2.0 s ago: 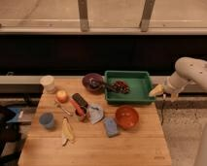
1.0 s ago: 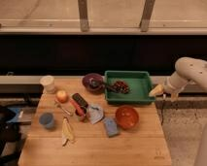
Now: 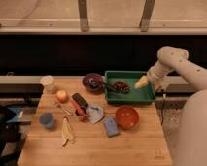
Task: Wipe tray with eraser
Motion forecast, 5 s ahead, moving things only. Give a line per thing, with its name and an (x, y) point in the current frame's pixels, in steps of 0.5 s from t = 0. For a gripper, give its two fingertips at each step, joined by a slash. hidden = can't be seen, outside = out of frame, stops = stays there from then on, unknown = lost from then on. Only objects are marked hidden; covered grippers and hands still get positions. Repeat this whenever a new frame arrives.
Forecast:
robot's right gripper: (139, 88)/(157, 89) (118, 85)/(133, 80) (106, 88)/(121, 79) (105, 88)/(119, 79) (89, 86)/(103, 76) (83, 90)/(96, 78) (83, 91)/(95, 79) (77, 98)/(89, 87) (75, 102)/(88, 92) (76, 105)/(90, 95) (76, 107)/(90, 96)

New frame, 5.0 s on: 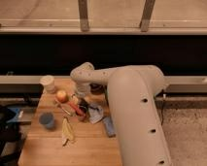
black eraser: (80, 101) (80, 101) (79, 102) (84, 95) (91, 83) (102, 75) (119, 79) (127, 84) (130, 85) (130, 83) (131, 82)
robot's right gripper: (76, 107)/(90, 96) (77, 107)/(88, 99) (81, 104)/(84, 102) (83, 99)/(86, 98) (90, 85)/(93, 83) (106, 79)/(109, 77) (120, 83)/(124, 82) (130, 89)/(134, 89) (130, 89)/(133, 89) (131, 85)/(135, 85) (132, 85)/(136, 85)

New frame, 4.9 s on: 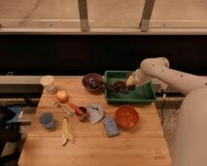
black eraser: (131, 81) (134, 82) (137, 87) (138, 88) (142, 90) (139, 89) (136, 90) (138, 89) (140, 88) stops
robot's right gripper: (132, 84)/(135, 85) (135, 86)/(139, 86) (139, 89)/(142, 90) (139, 89)/(142, 90) (142, 91)/(145, 92) (140, 91)/(143, 92) (136, 91)/(139, 92) (140, 91)/(144, 93) (140, 88)/(143, 89) (136, 87)/(139, 89) (139, 89)/(142, 91)

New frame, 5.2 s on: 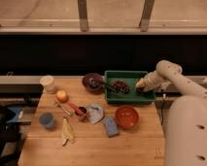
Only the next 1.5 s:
black eraser: (140, 87) (136, 84) (140, 88) (139, 88)
robot's right gripper: (140, 88)/(143, 89) (136, 85)/(139, 87) (140, 90)/(143, 91) (141, 89)/(144, 90)

